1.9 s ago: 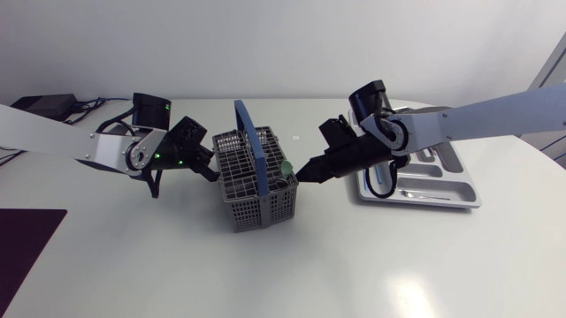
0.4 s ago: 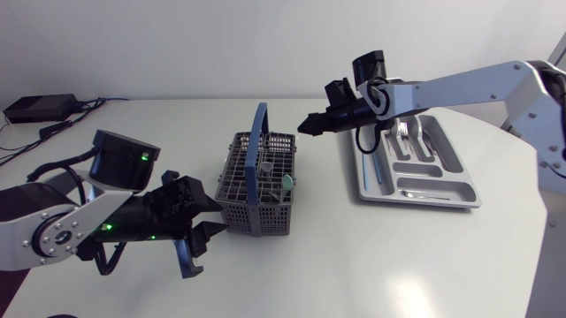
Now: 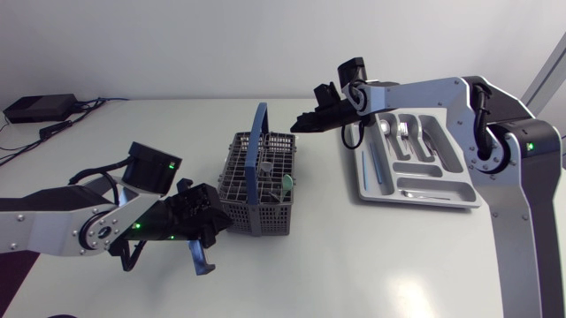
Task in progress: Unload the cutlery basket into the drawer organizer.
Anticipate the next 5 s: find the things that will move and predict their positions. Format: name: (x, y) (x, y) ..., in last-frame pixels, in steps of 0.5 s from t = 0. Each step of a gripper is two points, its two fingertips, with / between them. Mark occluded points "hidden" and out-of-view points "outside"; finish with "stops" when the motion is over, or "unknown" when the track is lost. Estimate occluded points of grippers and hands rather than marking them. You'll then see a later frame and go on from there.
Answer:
grey cutlery basket with blue handle: (257, 178) (255, 180) (263, 190) (259, 185) (257, 185) (257, 185) (257, 185) (257, 185) (254, 184) stops
small metal spoon: (272, 195) (252, 208) (215, 200) (210, 184) (210, 185) (210, 185) (210, 185) (210, 185) (206, 182) (204, 176) (207, 165)
green plastic spoon: (286, 188) (269, 196) (238, 205) (226, 190) (225, 193) (225, 193) (225, 193) (225, 193) (221, 190) (217, 188) (216, 186)
white plastic spoon: (268, 173) (257, 176) (251, 183) (245, 173) (244, 177) (244, 177) (244, 177) (244, 177) (240, 175) (237, 173) (236, 172)
robot's left gripper: (231, 228)/(233, 236) (215, 214)/(217, 219) (215, 192)/(217, 197) (211, 180)/(213, 185) (169, 171)/(185, 189) (187, 162)/(206, 179) (200, 176)/(211, 185) (207, 178)/(211, 181) (206, 180)/(209, 181) (191, 161)/(193, 162) (168, 131)/(171, 133)
robot's right gripper: (291, 131)/(292, 131) (295, 149)/(295, 149) (309, 185)/(309, 185) (314, 188)/(314, 188) (328, 182)/(349, 169) (335, 185)/(360, 169) (335, 185)/(359, 169) (334, 186)/(359, 169) (332, 192)/(356, 174) (331, 190)/(355, 171) (328, 191)/(353, 168)

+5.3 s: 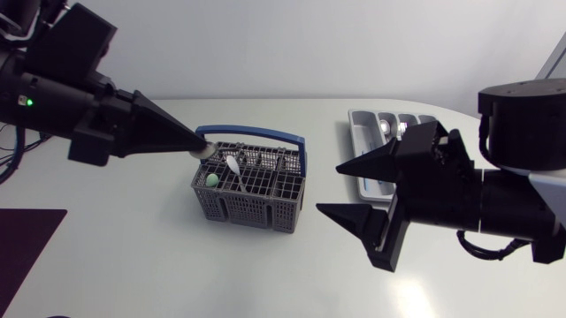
small metal spoon: (210, 159) (265, 204) (301, 230) (307, 231) (331, 229) (386, 217) (428, 191) (432, 184) (427, 190) stops
robot's left gripper: (204, 154)/(206, 157) (257, 219)/(257, 224) (282, 245)/(281, 252) (286, 245)/(285, 252) (282, 160)/(288, 189) (217, 150)/(237, 170) (205, 165)/(228, 188) (199, 164)/(222, 188) (190, 170)/(215, 194) (192, 172)/(215, 200) (203, 173)/(219, 200)
robot's right gripper: (315, 210)/(337, 171) (306, 245)/(320, 193) (298, 246)/(303, 211) (302, 233)/(302, 229) (322, 237)/(323, 237) (395, 214)/(395, 214) (427, 193)/(427, 193) (435, 185)/(435, 185) (432, 193)/(438, 170) (435, 184)/(450, 150) (426, 192)/(443, 154)

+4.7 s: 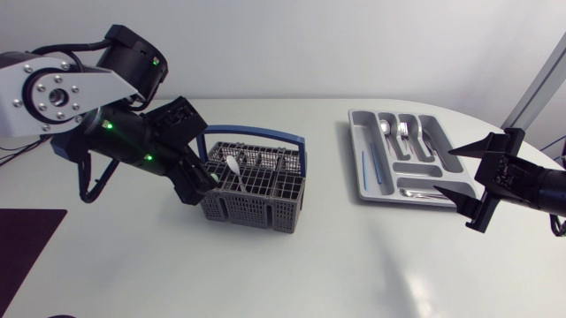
green plastic spoon: (216, 185) (216, 185) (216, 185) (214, 183) (208, 168) (227, 188) (265, 236) (297, 274) (307, 276) (316, 278) (324, 276)
robot's left gripper: (199, 170)/(219, 199) (201, 176)/(216, 199) (213, 183)/(217, 192) (214, 187)/(216, 191) (198, 166)/(200, 170) (213, 203)/(212, 211) (237, 290)/(232, 301) (275, 294)/(270, 303) (292, 283)/(287, 291) (296, 290)/(291, 299) (295, 300)/(290, 309)
robot's right gripper: (432, 189)/(447, 154) (426, 192)/(442, 153) (424, 192)/(442, 153) (421, 193)/(438, 153) (415, 205)/(431, 162) (390, 222)/(392, 168) (346, 277)/(330, 219) (360, 296)/(322, 251) (339, 298)/(302, 259) (323, 296)/(304, 276) (319, 300)/(314, 295)

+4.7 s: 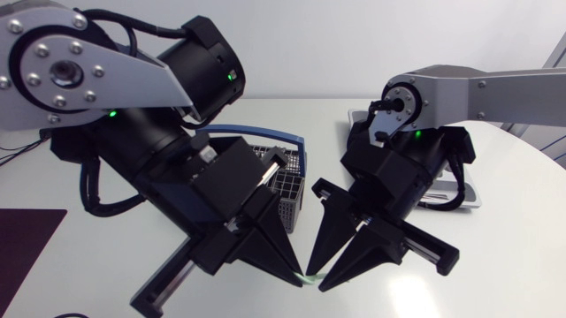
green plastic spoon: (320, 279) (326, 274) (332, 268) (356, 237) (400, 190) (421, 185) (426, 190) stops
robot's left gripper: (296, 293)/(291, 302) (295, 301)/(289, 310) (310, 258)/(278, 312) (277, 183)/(257, 238) (244, 163)/(249, 202) (221, 161)/(234, 189) (213, 166)/(229, 191) (208, 160)/(226, 182) (215, 163)/(240, 178) (221, 161)/(245, 169) (233, 169)/(244, 173)
robot's right gripper: (321, 297)/(308, 283) (320, 301)/(318, 299) (321, 303)/(321, 303) (343, 236)/(343, 236) (398, 187)/(398, 187) (423, 184)/(423, 184) (426, 199)/(429, 184) (427, 178)/(444, 144) (406, 171)/(429, 136) (398, 194)/(421, 158) (400, 193)/(423, 157)

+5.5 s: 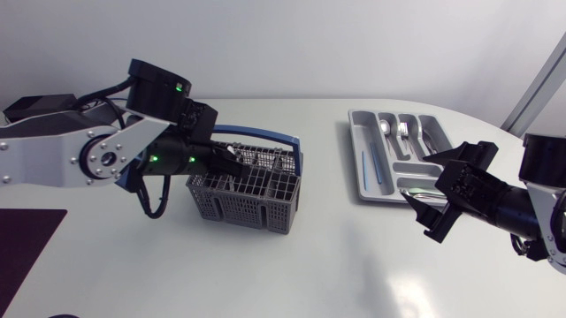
grey cutlery basket with blue handle: (245, 184) (243, 187) (248, 185) (249, 190) (251, 195) (253, 200) stops
white plastic spoon: (235, 163) (223, 151) (211, 125) (219, 141) (227, 158) (235, 174) (237, 177) (239, 179) (241, 182) (240, 178) (235, 167)
robot's left gripper: (233, 165)/(237, 166) (222, 149)/(225, 150) (214, 129)/(217, 131) (238, 172)/(241, 175) (235, 170)/(238, 173) (236, 178)/(239, 182) (238, 186)/(241, 190) (241, 186)/(244, 191) (245, 189)/(247, 194) (244, 184)/(247, 188) (241, 173)/(244, 177)
robot's right gripper: (400, 197)/(423, 160) (392, 200)/(415, 160) (372, 201)/(393, 158) (368, 211)/(386, 168) (311, 203)/(316, 190) (263, 202)/(263, 202) (255, 199)/(255, 199) stops

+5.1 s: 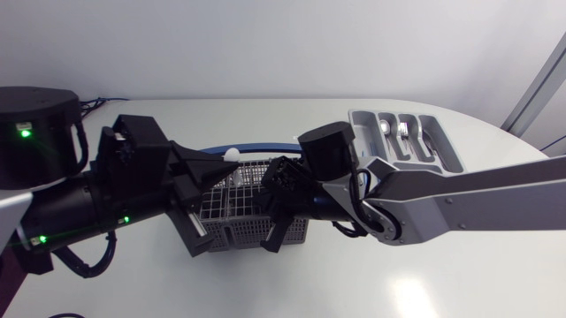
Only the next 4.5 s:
white plastic spoon: (234, 165) (247, 178) (269, 194) (287, 201) (293, 206) (300, 209) (392, 175) hidden hidden hidden
robot's left gripper: (238, 172)/(241, 177) (240, 180)/(243, 185) (272, 207)/(273, 214) (290, 213)/(290, 220) (290, 216)/(291, 222) (286, 175)/(291, 222) (243, 146)/(265, 192) (229, 172)/(249, 216) (227, 182)/(247, 228) (226, 185)/(246, 232)
robot's right gripper: (253, 201)/(253, 201) (270, 200)/(282, 176) (292, 226)/(303, 188) (289, 232)/(294, 204) (287, 220)/(288, 214) (298, 218)/(298, 218) (390, 178)/(390, 178) (441, 180)/(441, 180) (436, 192)/(436, 191) (431, 201)/(434, 183)

